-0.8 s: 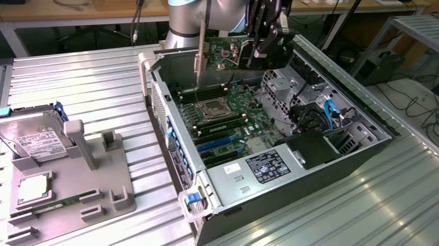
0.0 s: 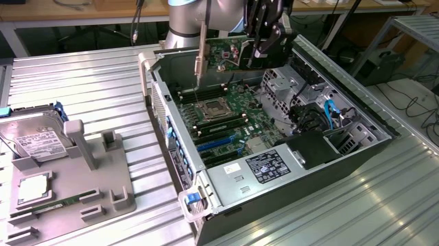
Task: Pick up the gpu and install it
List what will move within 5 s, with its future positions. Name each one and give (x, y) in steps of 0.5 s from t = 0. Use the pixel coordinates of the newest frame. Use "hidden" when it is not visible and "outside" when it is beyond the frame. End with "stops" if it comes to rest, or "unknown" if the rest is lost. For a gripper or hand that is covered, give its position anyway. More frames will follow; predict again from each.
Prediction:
green graphics card with metal bracket: (240, 54) (240, 54) (240, 55) (241, 55) (241, 56) (241, 57) (241, 58) (241, 59) (240, 61) stops

